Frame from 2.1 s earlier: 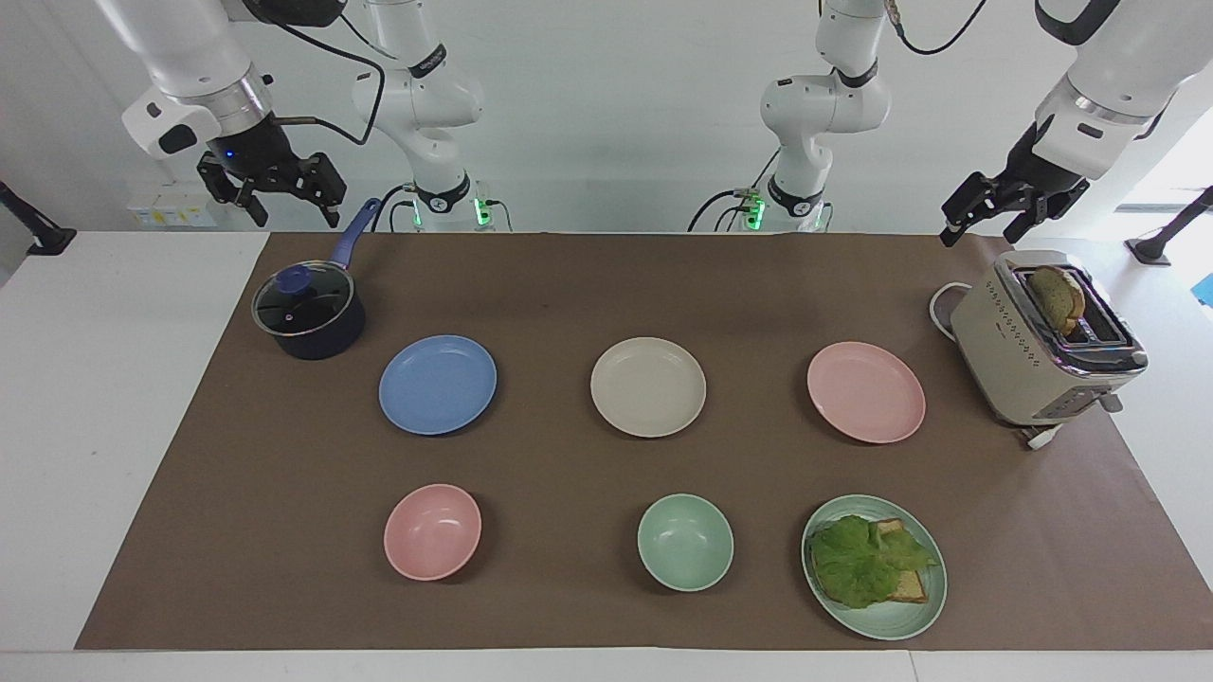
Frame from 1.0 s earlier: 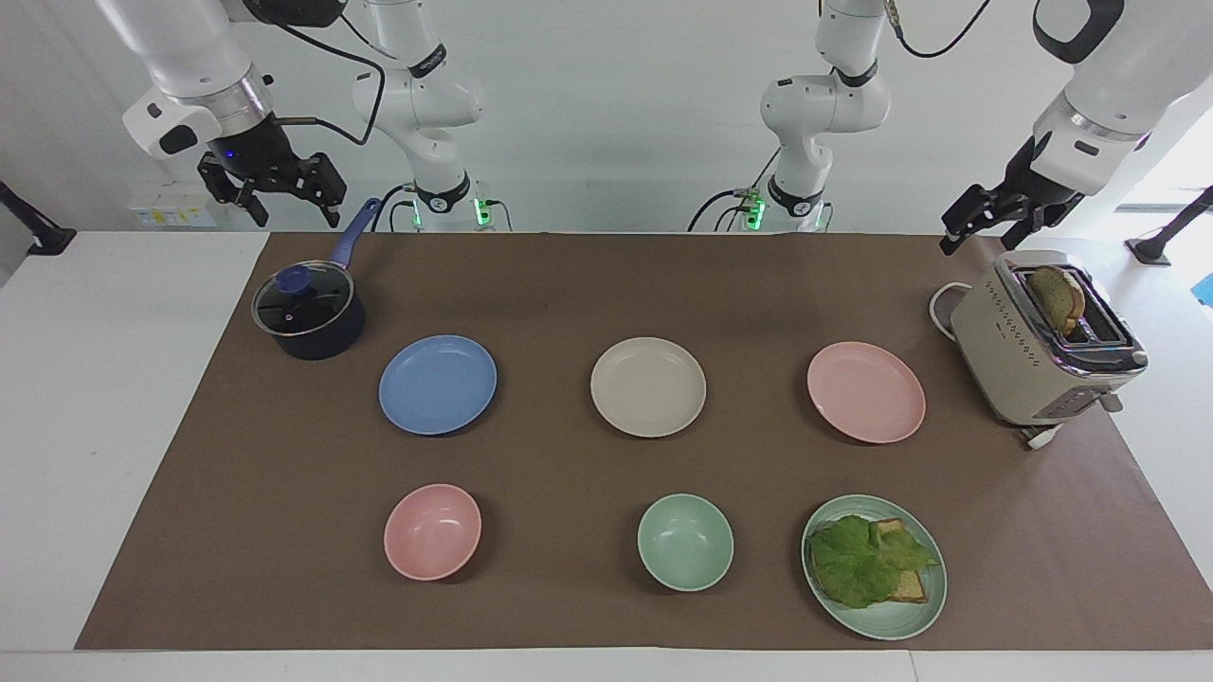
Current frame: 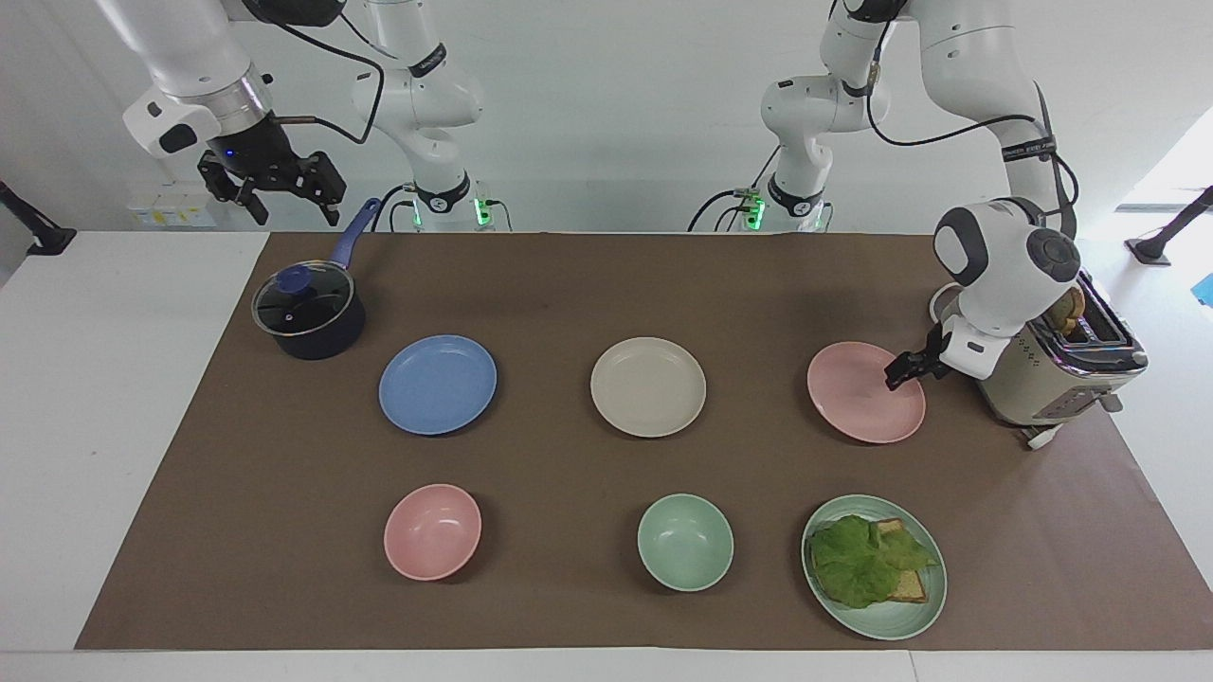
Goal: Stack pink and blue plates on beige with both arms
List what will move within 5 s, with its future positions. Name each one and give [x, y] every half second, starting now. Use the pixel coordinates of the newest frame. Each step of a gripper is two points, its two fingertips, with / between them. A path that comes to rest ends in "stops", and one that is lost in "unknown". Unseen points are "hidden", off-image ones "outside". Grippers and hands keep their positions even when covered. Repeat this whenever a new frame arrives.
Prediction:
pink plate: [866, 392] [866, 392] [859, 394] [849, 390] [796, 380] [732, 379] [665, 378] [654, 386] stops
robot's left gripper: [893, 388]/[936, 377] [887, 388]/[919, 378] [906, 379]/[911, 377] [922, 352]/[925, 351] [839, 361]/[842, 360] [745, 355]/[747, 355] [704, 361]/[706, 360] [700, 367]/[703, 367] [690, 370]/[722, 362] [778, 350]/[830, 346] [907, 310]/[970, 308]
robot's right gripper: [265, 218]/[331, 219] [265, 218]/[331, 219] [265, 218]/[331, 219] [265, 218]/[331, 219] [265, 218]/[331, 220] [265, 218]/[331, 220] [265, 218]/[331, 220] [264, 218]/[331, 220] [261, 219]/[327, 220] [259, 241]/[325, 243] [297, 323]/[358, 321]

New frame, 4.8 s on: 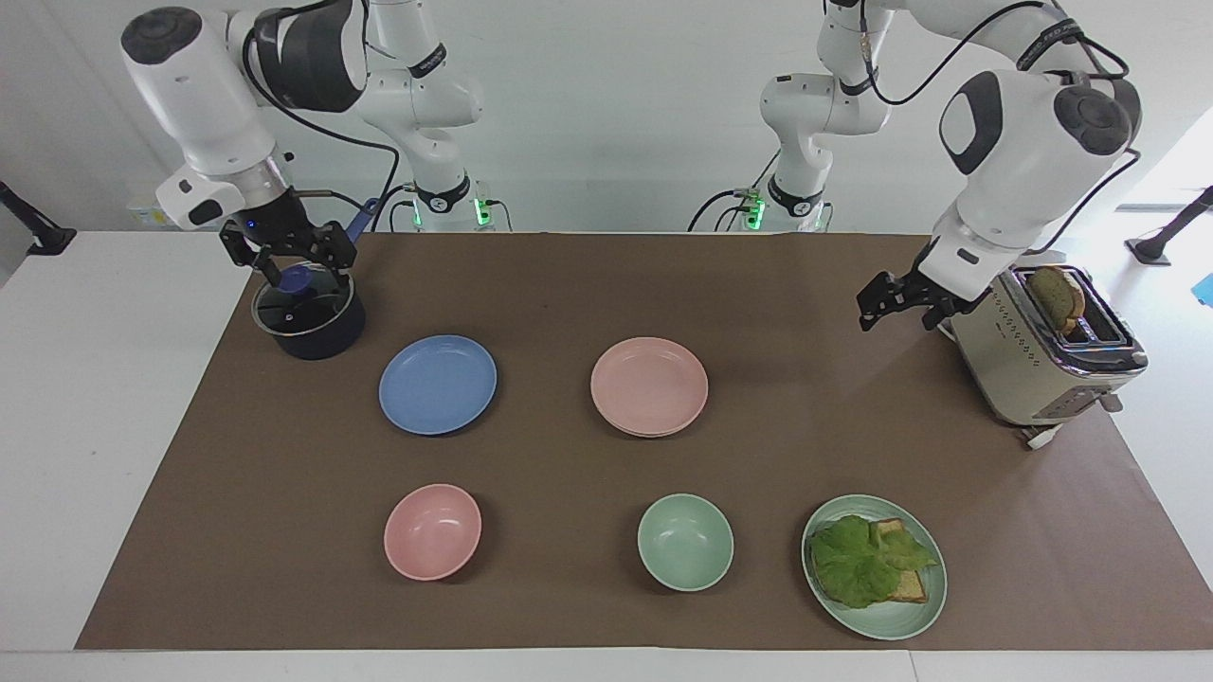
blue plate: [438, 385] [438, 385] [438, 385] [438, 385] [435, 378] [447, 361] [490, 355] [588, 365] [656, 376] stops
robot's left gripper: [870, 325]/[928, 323] [925, 279]/[990, 277] stops
robot's right gripper: [279, 283]/[342, 284] [318, 358]/[375, 354] [343, 378]/[395, 370] [370, 379]/[391, 376] [376, 379]/[379, 379] [369, 352]/[372, 351] [491, 355]/[494, 355] [580, 356]/[583, 356] [598, 367]/[600, 367] [597, 371]/[599, 371] [588, 372]/[602, 373]

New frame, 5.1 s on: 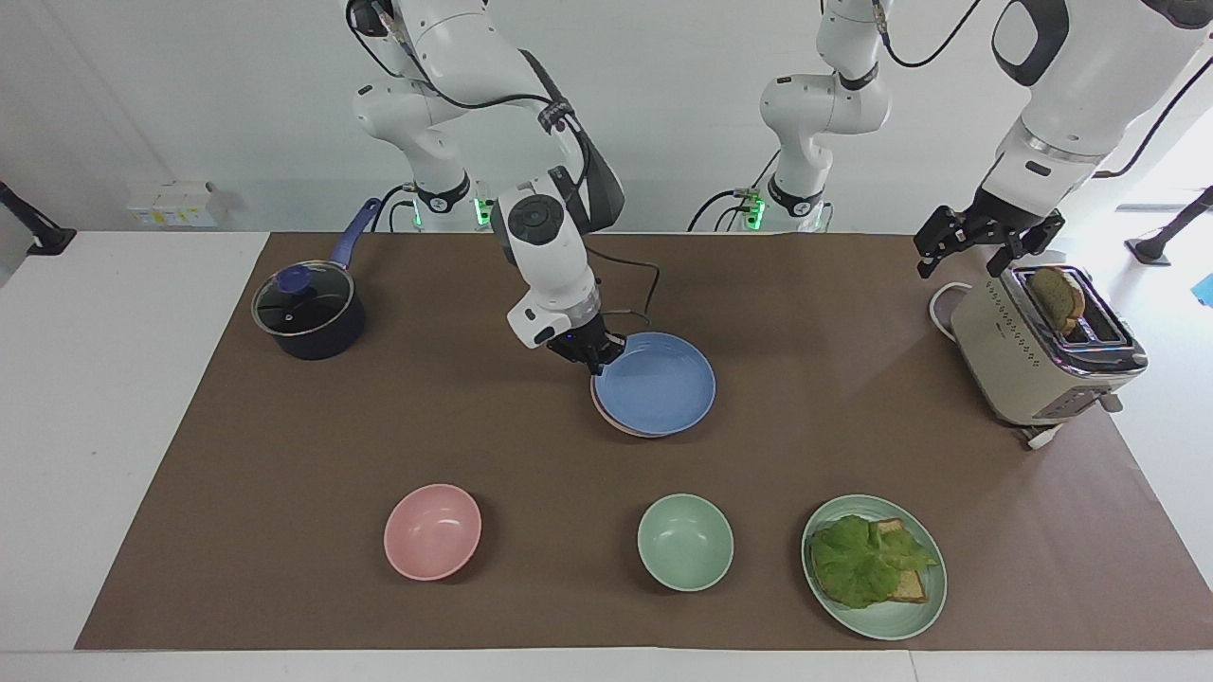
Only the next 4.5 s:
robot's right gripper: [585, 371]/[605, 373] [535, 374]/[588, 378] [437, 361]/[495, 363] [369, 313]/[426, 317] [282, 299]/[340, 304] [253, 240]/[318, 245] [258, 233]/[326, 238] [275, 230]/[342, 234] stops

